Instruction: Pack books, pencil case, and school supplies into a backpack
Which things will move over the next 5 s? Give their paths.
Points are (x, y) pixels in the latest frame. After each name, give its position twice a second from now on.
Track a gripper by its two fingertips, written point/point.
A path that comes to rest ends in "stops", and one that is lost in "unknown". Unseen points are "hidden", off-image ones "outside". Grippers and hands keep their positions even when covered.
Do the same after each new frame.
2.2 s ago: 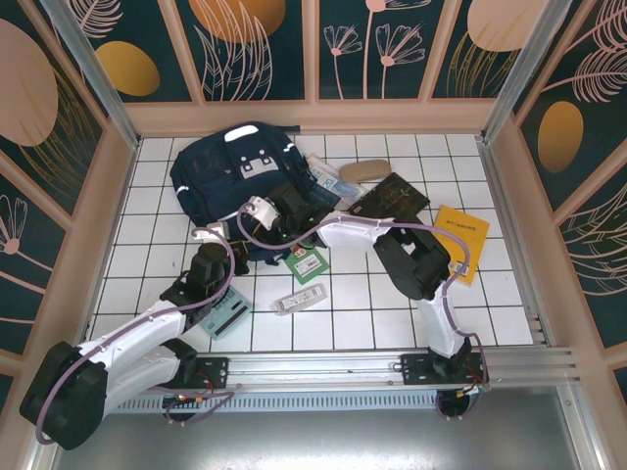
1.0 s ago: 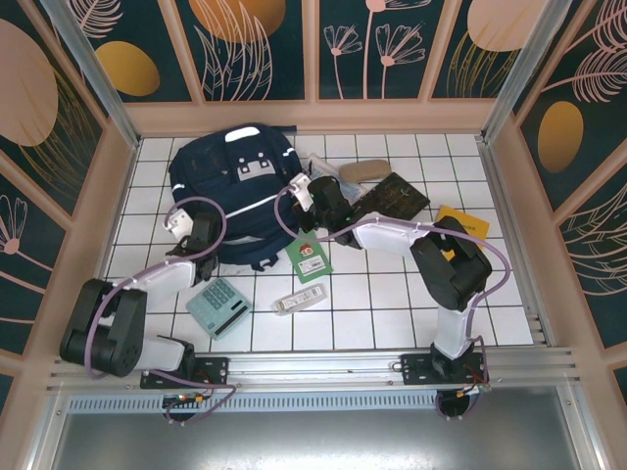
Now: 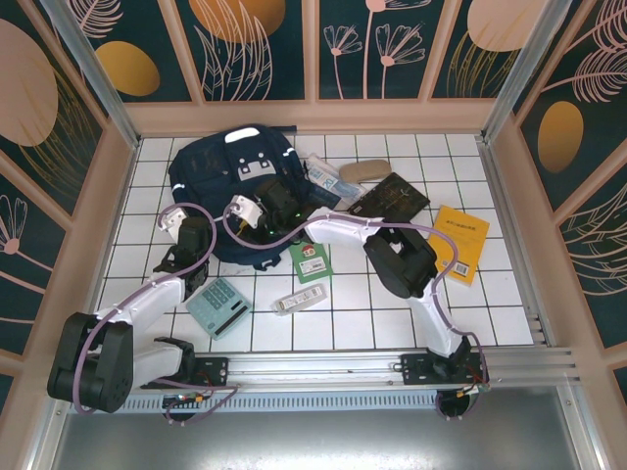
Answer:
left gripper: (210, 236)/(213, 240) (210, 236)/(213, 240) (209, 237)/(212, 241) (207, 238)/(210, 242) (206, 239)/(209, 243) (206, 239)/(209, 243) (206, 239)/(209, 243) (206, 239)/(209, 243) (206, 238)/(209, 242) (204, 232)/(207, 235) (197, 227)/(200, 231)
right gripper: (240, 228)/(245, 235) (236, 235)/(241, 241) (243, 237)/(247, 242) (254, 228)/(258, 235) (245, 221)/(251, 232) (235, 227)/(240, 237) (225, 232)/(230, 242) (221, 235)/(226, 243) (226, 235)/(230, 241) (241, 233)/(244, 239) (242, 235)/(247, 245)

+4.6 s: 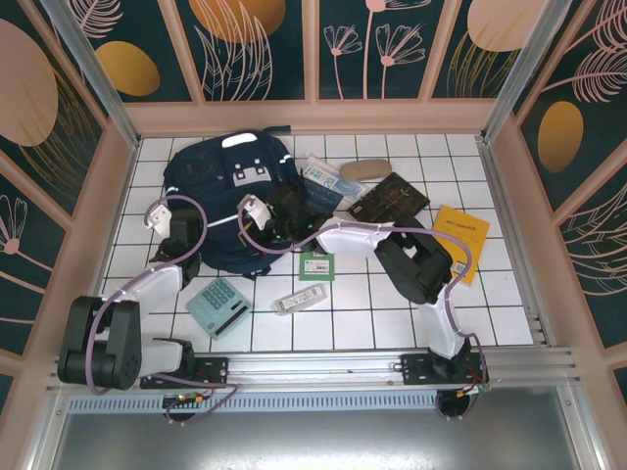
left gripper: (199, 227)/(202, 231) (197, 227)/(200, 231) (196, 230)/(199, 234) (196, 231)/(199, 235) (198, 224)/(201, 228) (196, 220)/(199, 224) (197, 220)/(199, 224) (199, 219)/(202, 223) (202, 209)/(206, 215) (221, 195)/(228, 208) (277, 222)/(287, 232)
right gripper: (241, 233)/(245, 240) (242, 235)/(248, 246) (215, 239)/(220, 250) (218, 244)/(222, 250) (239, 248)/(243, 254) (238, 244)/(243, 253) (224, 245)/(228, 251) (238, 249)/(242, 254) (250, 240)/(255, 248) (278, 215)/(284, 229) (330, 213)/(332, 231)

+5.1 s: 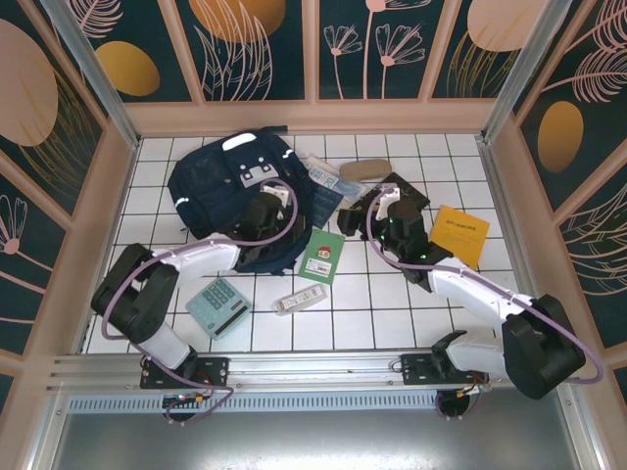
left gripper: (288, 227)/(299, 237) (302, 223)/(310, 235) (316, 193)/(322, 207) (352, 196)/(352, 210) (365, 204)/(363, 218) (370, 209)/(368, 221) (372, 211)/(370, 223) (375, 204)/(372, 216) (378, 200)/(374, 213) (376, 202)/(372, 215) (367, 198)/(363, 211)
right gripper: (341, 212)/(342, 231) (350, 214)/(351, 233) (389, 206)/(384, 221) (401, 210)/(397, 225) (403, 212)/(401, 229) (389, 202)/(392, 225) (395, 204)/(396, 225) (405, 208)/(404, 225) (405, 206)/(405, 222) (403, 203)/(403, 218) (399, 201)/(400, 214)

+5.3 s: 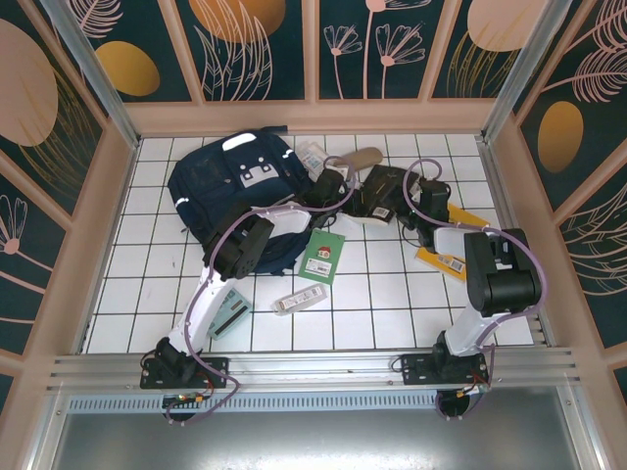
navy blue backpack: (243, 200) (243, 200) (243, 200) (243, 200) (243, 200) (243, 200) (243, 199) (243, 199) (247, 198) (252, 197) (255, 196)
black book: (383, 194) (388, 190) (392, 186) (394, 184) (393, 185) (389, 187) (383, 188) (376, 190) (336, 191) (296, 192) (265, 190)
small green notebook: (321, 257) (321, 257) (321, 257) (321, 257) (321, 257) (321, 257) (321, 257) (321, 257) (325, 257) (329, 257) (335, 257)
left gripper: (364, 197)/(362, 210) (364, 195)/(361, 209) (364, 193)/(361, 208) (348, 202)/(347, 215) (309, 226)/(313, 234) (284, 236)/(291, 241) (280, 224)/(286, 228) (275, 212)/(280, 215) (279, 199)/(284, 202) (283, 186)/(288, 188) (286, 180)/(290, 182)
right gripper: (393, 199)/(395, 209) (394, 201)/(396, 210) (395, 204)/(397, 211) (394, 206)/(396, 211) (390, 206)/(391, 211) (385, 206)/(386, 212) (379, 208)/(380, 214) (373, 210)/(374, 215) (339, 207)/(340, 213) (304, 204)/(305, 210) (275, 201)/(276, 207)

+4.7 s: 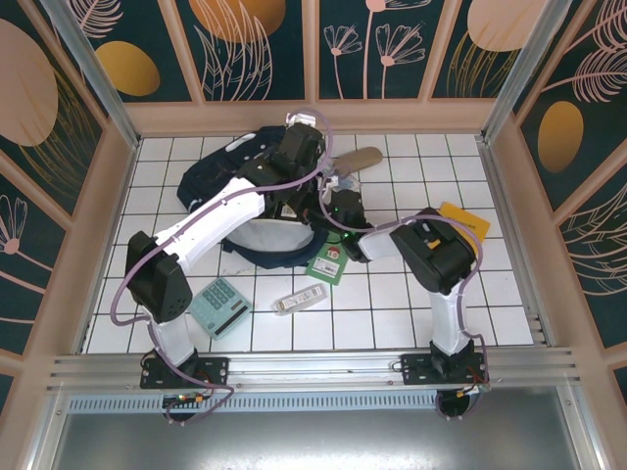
black book: (280, 193) (261, 189) hidden hidden hidden (255, 190) hidden hidden hidden hidden hidden
left gripper: (284, 181)/(289, 183) (285, 179)/(290, 181) (281, 176)/(285, 178) (278, 175)/(283, 177) (277, 174)/(282, 176) (276, 173)/(280, 175) stops
right gripper: (290, 203)/(291, 209) (267, 199)/(268, 205) (254, 193)/(255, 199) (256, 192)/(256, 201) (263, 193)/(261, 204) (270, 194)/(266, 207) (265, 194)/(262, 206) (257, 194)/(254, 204) (253, 193)/(250, 202) stops

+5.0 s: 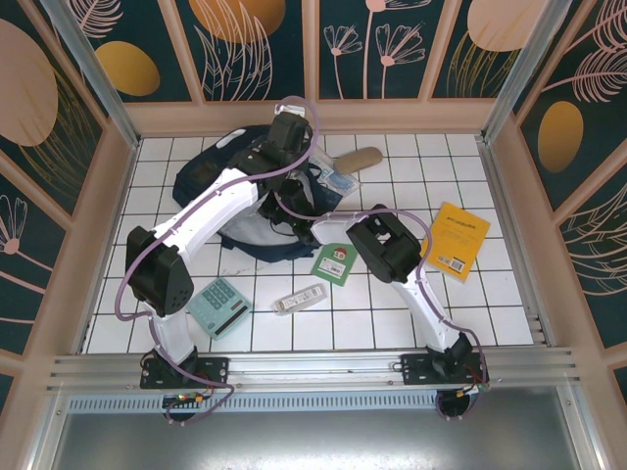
left gripper: (271, 172)/(276, 174) (271, 172)/(276, 174) (270, 172)/(275, 174) (269, 172)/(274, 174) (269, 172)/(274, 174) (269, 172)/(274, 174) (270, 172)/(275, 174) (290, 168)/(290, 176) (313, 162)/(308, 178) (341, 168)/(335, 186) (367, 193)/(364, 208)
right gripper: (255, 189)/(252, 198) (254, 188)/(251, 197) (254, 187)/(251, 196) (257, 187)/(253, 197) (269, 189)/(265, 199) (285, 190)/(280, 200) (331, 189)/(325, 199) (384, 199)/(378, 208) (437, 210)/(430, 220) (462, 216)/(454, 226) (470, 215)/(462, 224)

